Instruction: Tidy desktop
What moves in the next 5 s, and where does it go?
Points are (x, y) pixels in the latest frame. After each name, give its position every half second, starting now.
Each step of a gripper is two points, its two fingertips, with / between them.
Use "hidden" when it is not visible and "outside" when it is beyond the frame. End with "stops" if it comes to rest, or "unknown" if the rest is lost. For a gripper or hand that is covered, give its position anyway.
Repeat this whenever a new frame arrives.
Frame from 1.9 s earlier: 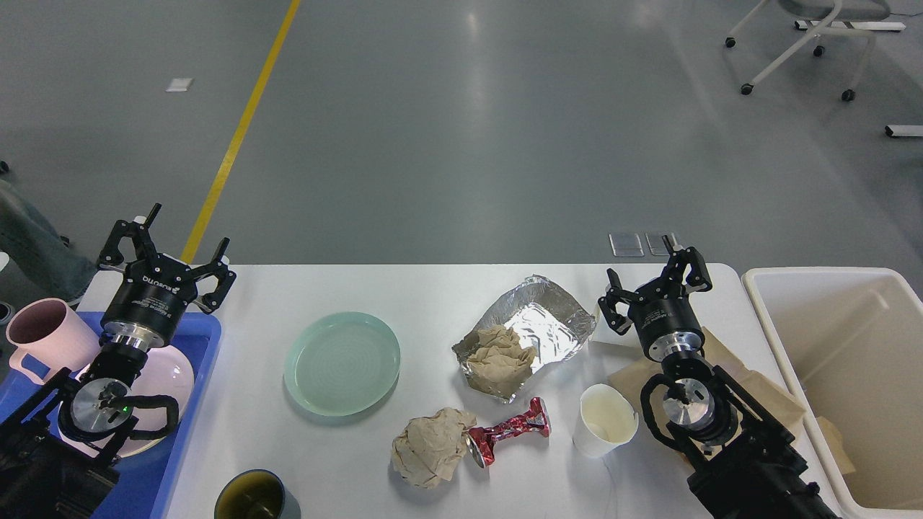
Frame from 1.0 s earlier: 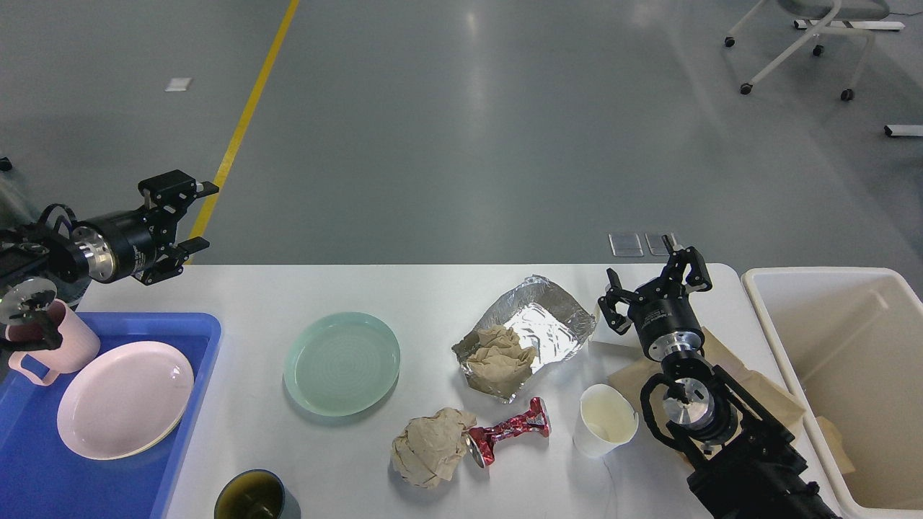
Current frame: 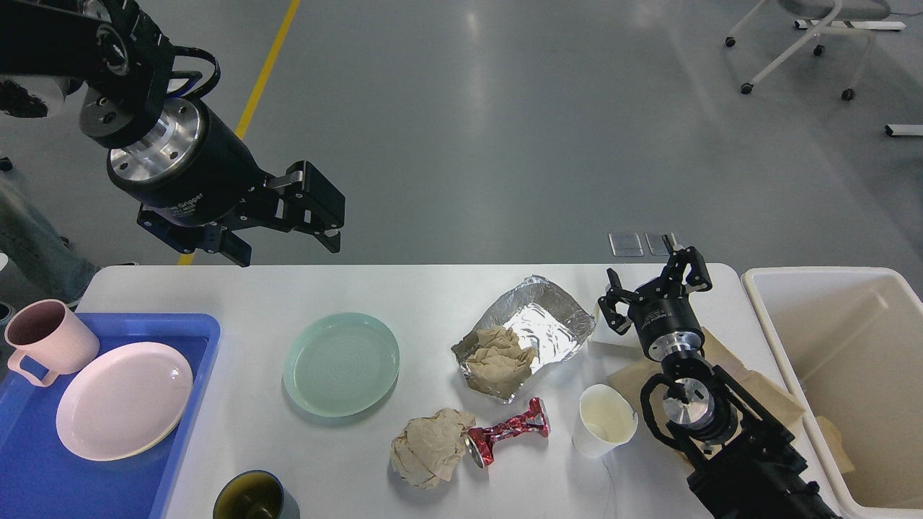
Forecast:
dark teal mug: (257, 503) (257, 503) (257, 503) (257, 503) (257, 503) (257, 503) (242, 486) (212, 384) (164, 341) (64, 399) (56, 466)
robot's left gripper: (333, 236)/(253, 248) (314, 263)/(228, 278) (318, 308)/(236, 324) (269, 450)/(200, 453) (249, 491)/(203, 484) (235, 496)/(229, 495) (216, 497)/(216, 497) (170, 369)/(170, 369) (123, 335)/(123, 335) outside outside

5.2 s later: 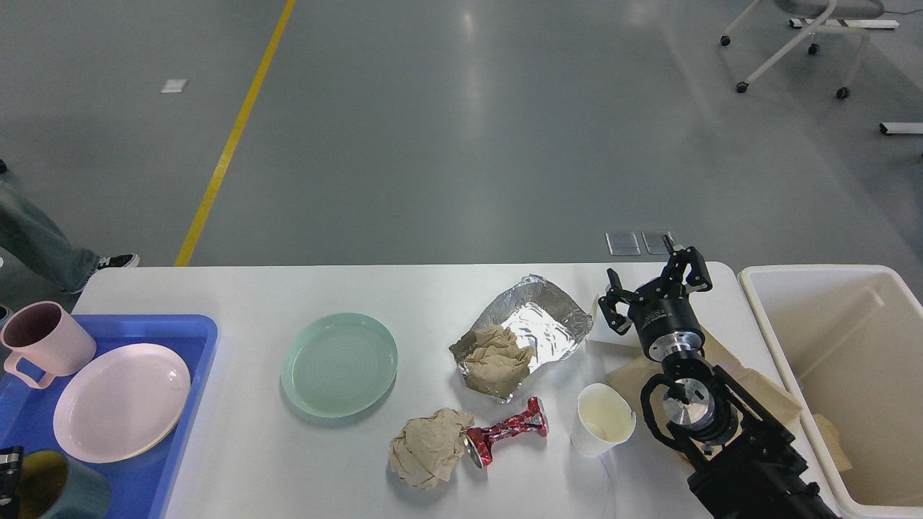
robot's left gripper: (13, 514)/(12, 515) outside (46, 498)/outside (36, 500)/outside (31, 412)/outside (166, 271)/(69, 281) (253, 253)/(152, 260) (252, 291)/(165, 305) (257, 333)/(201, 367) (312, 366)/(270, 406) (305, 377)/(272, 411)

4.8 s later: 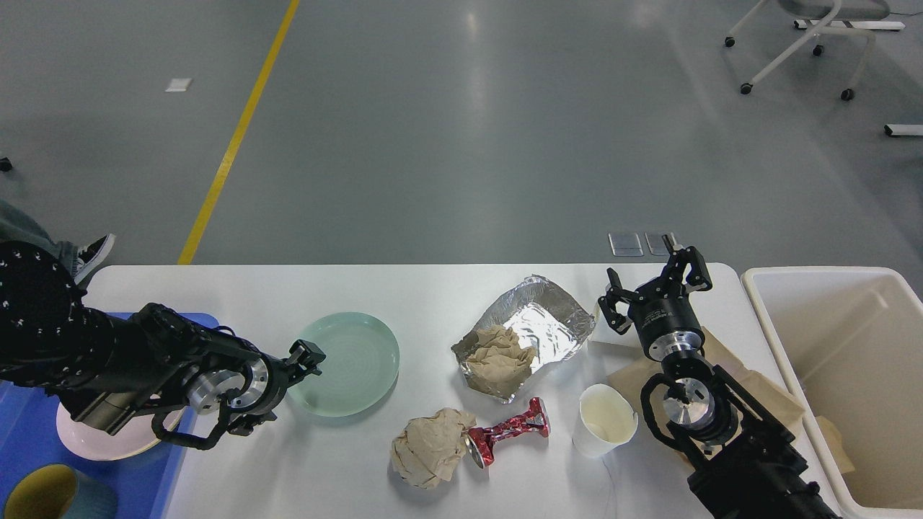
light green plate: (342, 365) (342, 365) (342, 365) (342, 365) (342, 365) (356, 377) (316, 330) (270, 267) (162, 290) (118, 356) (113, 382)
robot's left gripper: (308, 372)/(269, 410) (316, 385)/(297, 406) (315, 398)/(301, 413) (312, 402)/(304, 412) (309, 406)/(304, 411) (309, 415)/(309, 415) (255, 364)/(255, 364) (177, 287)/(177, 287) (74, 321)/(74, 321) (20, 424)/(20, 424) (48, 410)/(48, 410)

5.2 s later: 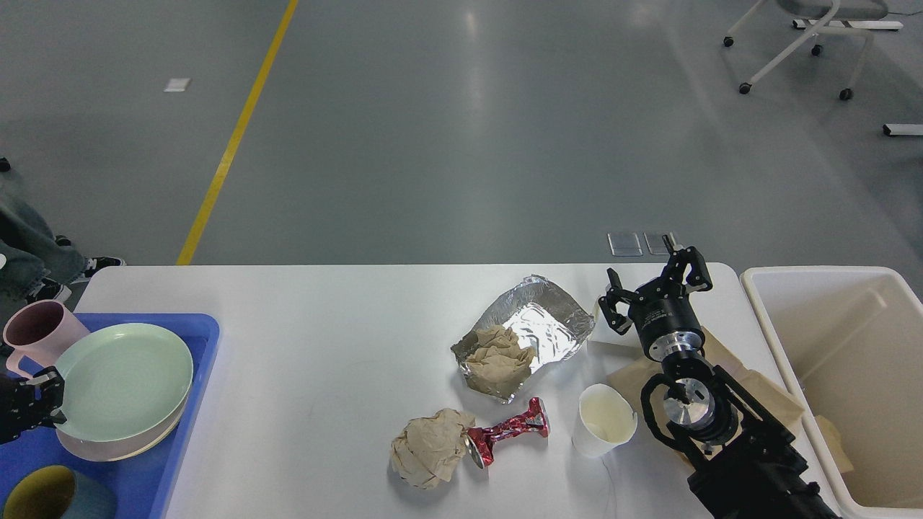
robot's left gripper: (52, 419)/(52, 419) (64, 402)/(13, 438) (66, 386)/(7, 427) (104, 241)/(64, 287) (119, 136)/(157, 194) (151, 205)/(208, 240) (149, 241)/(209, 270) (143, 214)/(205, 244) (134, 190)/(199, 219) (157, 228)/(220, 252) (143, 228)/(209, 249)

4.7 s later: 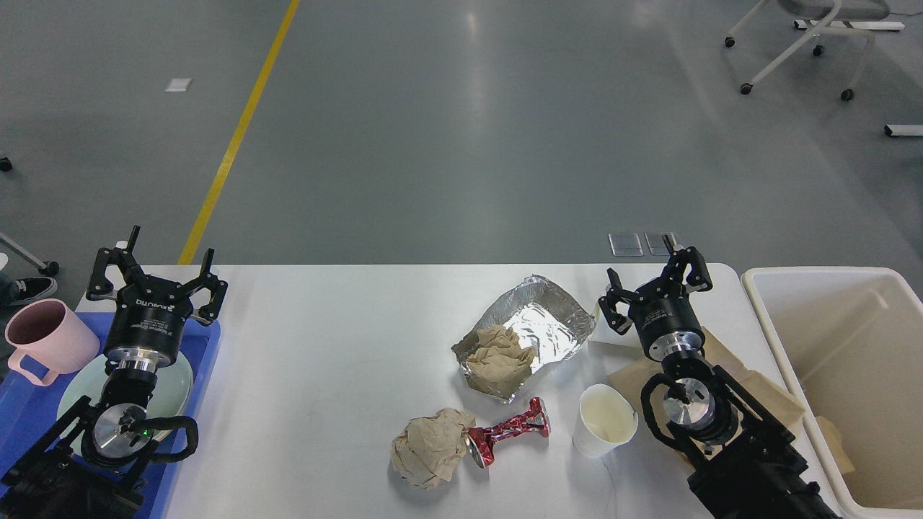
robot's right gripper: (665, 237)/(615, 267) (665, 237)/(615, 267) (665, 237)/(615, 267) (675, 228)/(622, 258) (675, 242)/(623, 272) (676, 248)/(625, 278) (636, 189)/(607, 240) (599, 232)/(636, 270) (589, 297)/(661, 304) (650, 294)/(737, 294) (723, 308)/(802, 331)

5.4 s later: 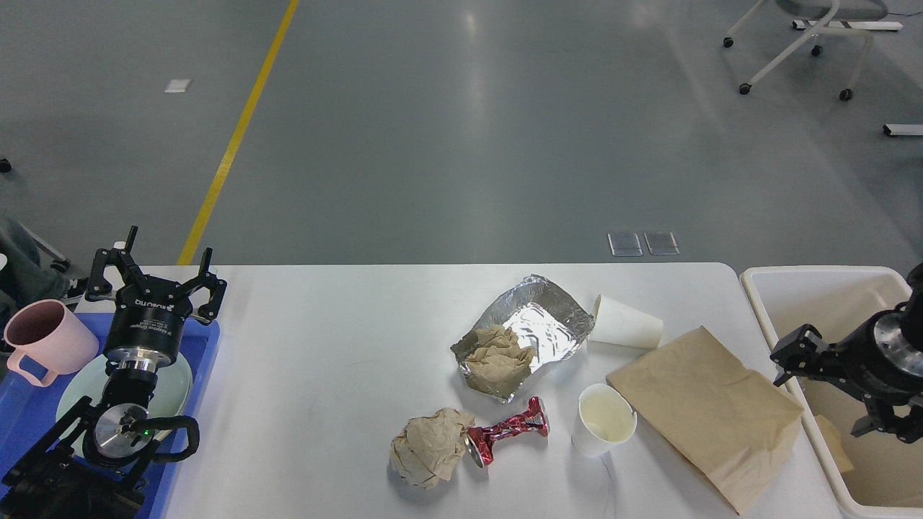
brown paper bag: (711, 414) (711, 414) (707, 418) (701, 425) (700, 429) (723, 397) (759, 349) (812, 327) (896, 332) (900, 381) (874, 421)
robot's right gripper: (776, 378)/(847, 421) (745, 401)/(797, 452) (733, 424)/(771, 468) (749, 450)/(749, 450) (744, 453)/(744, 453) (775, 412)/(775, 412) (840, 324)/(840, 324) (886, 314)/(886, 314) outside outside (903, 437)/(903, 437)

